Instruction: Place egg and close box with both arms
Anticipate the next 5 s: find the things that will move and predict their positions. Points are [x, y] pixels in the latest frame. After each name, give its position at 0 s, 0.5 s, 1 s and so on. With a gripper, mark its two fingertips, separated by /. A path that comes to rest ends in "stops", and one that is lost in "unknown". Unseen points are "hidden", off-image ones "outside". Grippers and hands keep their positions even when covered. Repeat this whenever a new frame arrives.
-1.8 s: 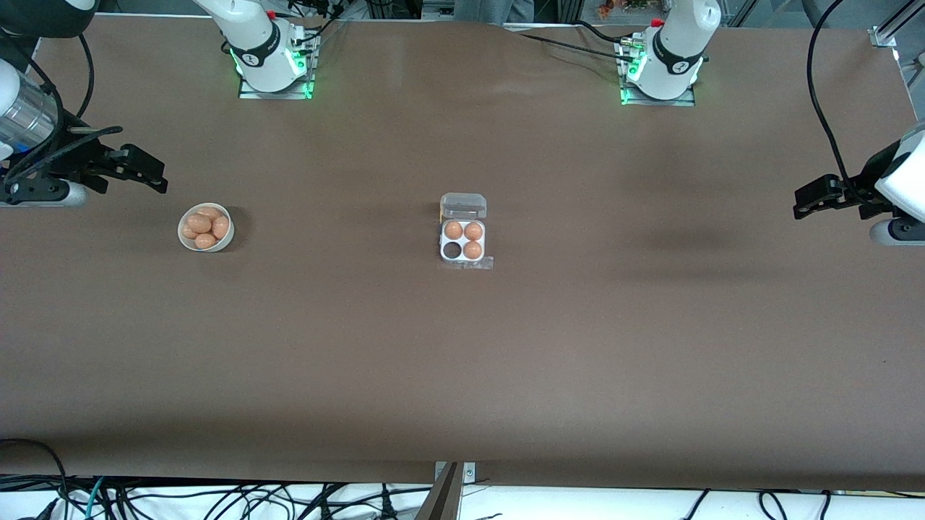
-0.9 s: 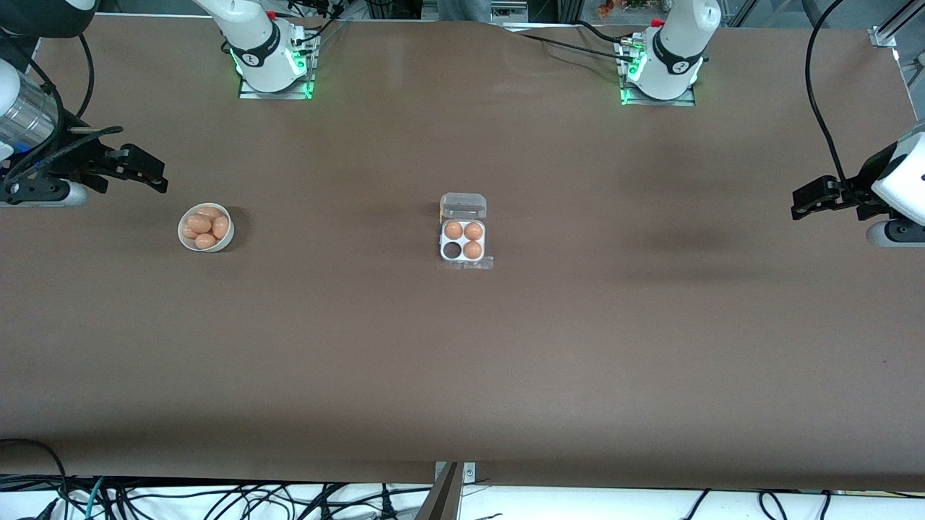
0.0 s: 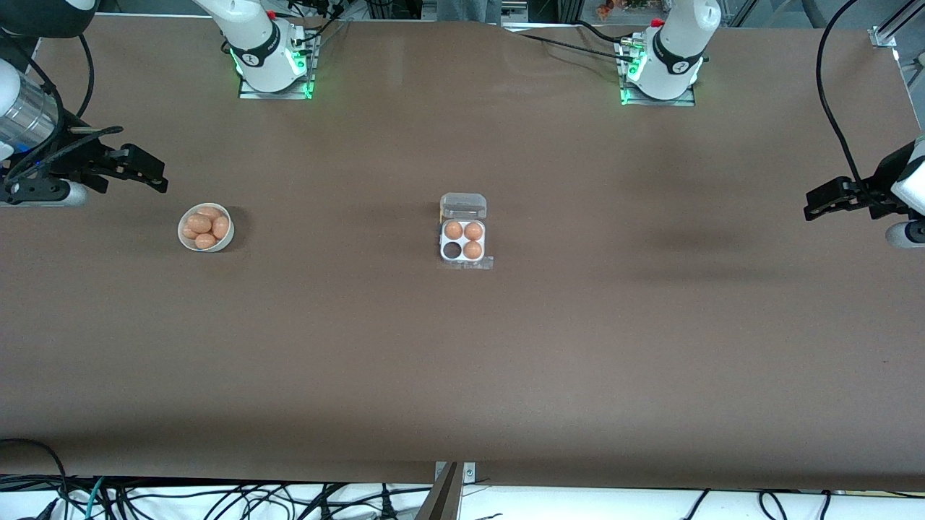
robot's left gripper: [809, 214]/[869, 212] [816, 214]/[876, 211] [821, 214]/[882, 211] [823, 214]/[885, 210] [826, 213]/[888, 209] [827, 213]/[889, 208] [827, 213]/[889, 208] [827, 213]/[889, 208] [826, 213]/[888, 209] [818, 214]/[879, 211] [807, 214]/[868, 213]
robot's right gripper: [108, 188]/[163, 188] [108, 188]/[163, 188] [108, 188]/[163, 188] [108, 188]/[163, 188] [111, 187]/[166, 187] [141, 205]/[191, 206] [183, 233]/[225, 233] [165, 229]/[205, 223] [176, 224]/[214, 218] [182, 225]/[215, 219] [188, 225]/[214, 221]

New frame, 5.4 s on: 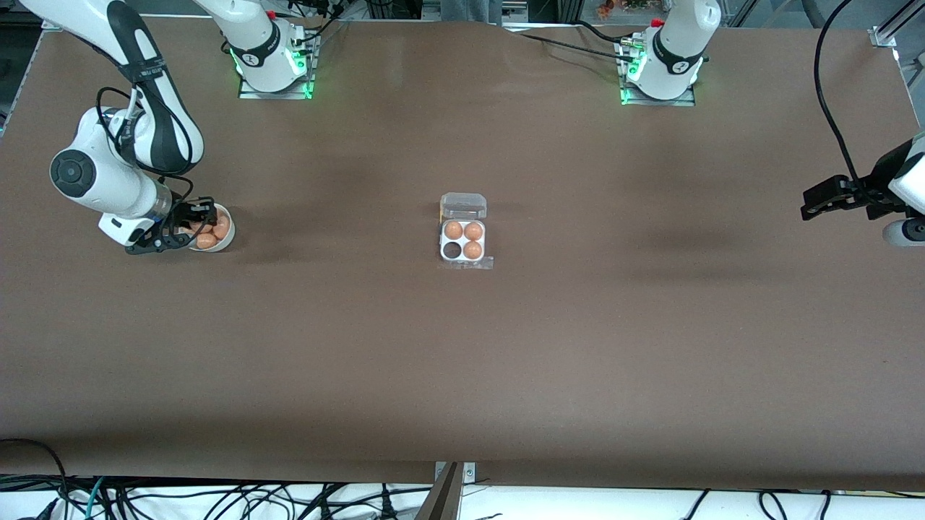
brown egg: [198, 224] [198, 224] [196, 229] [196, 236] [270, 244] [374, 248] [437, 251] [453, 252] stops
robot's right gripper: [190, 225]/[212, 221] [193, 224]/[211, 221] [187, 228]/[206, 225] [188, 234]/[208, 230] [263, 241]/[285, 238] [356, 245]/[377, 244] [427, 250]/[447, 250] [446, 246]/[465, 245] [445, 245]/[464, 244] [441, 246]/[464, 245] [433, 246]/[471, 244]

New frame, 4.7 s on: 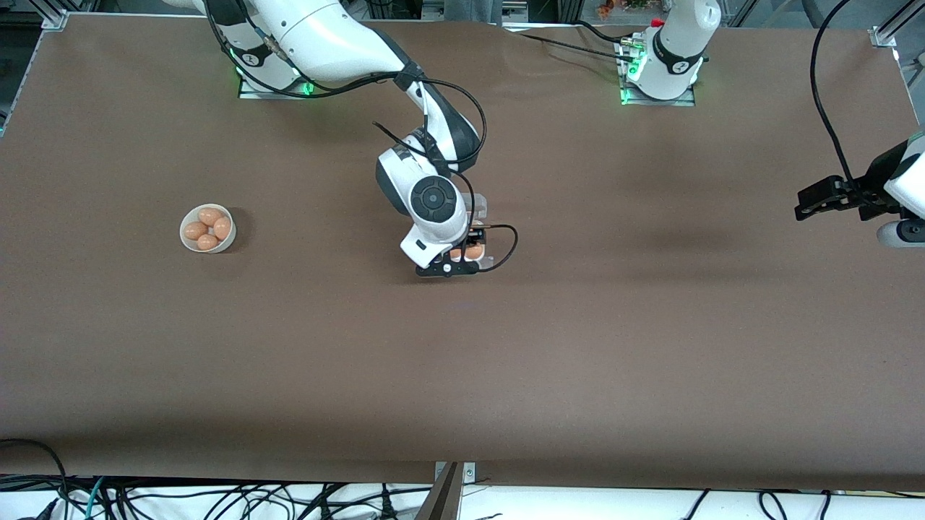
robot's left gripper: [799, 214]/[859, 214] [780, 213]/[838, 215] [720, 208]/[767, 211] [629, 181]/[639, 182] [547, 178]/[548, 178] [508, 163]/[508, 163] [490, 159]/[490, 159] [474, 170]/[475, 170] [471, 175]/[472, 175] [471, 182]/[471, 182] [470, 198]/[470, 198]
robot's right gripper: [435, 245]/[467, 244] [429, 254]/[467, 252] [374, 280]/[417, 280] [303, 286]/[349, 285] [196, 279]/[246, 279] [110, 209]/[166, 211] [80, 188]/[137, 188] [89, 202]/[145, 201] stops

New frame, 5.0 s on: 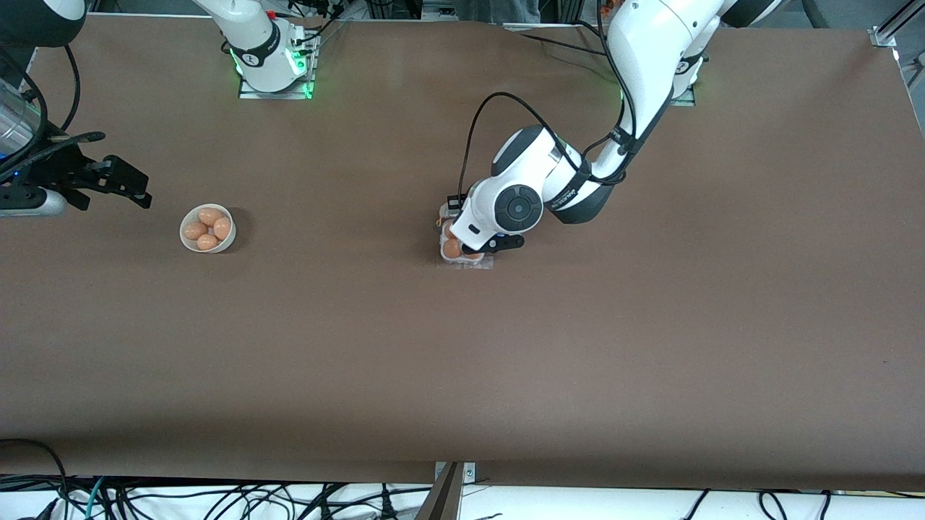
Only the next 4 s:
robot's left gripper: [470, 198]/[470, 198] [481, 226]/[488, 225] [530, 266]/[560, 260] [601, 296]/[642, 288] [694, 306]/[744, 297] [787, 273]/[846, 269] [782, 244]/[836, 240] [770, 229]/[823, 228] [773, 207]/[828, 205]

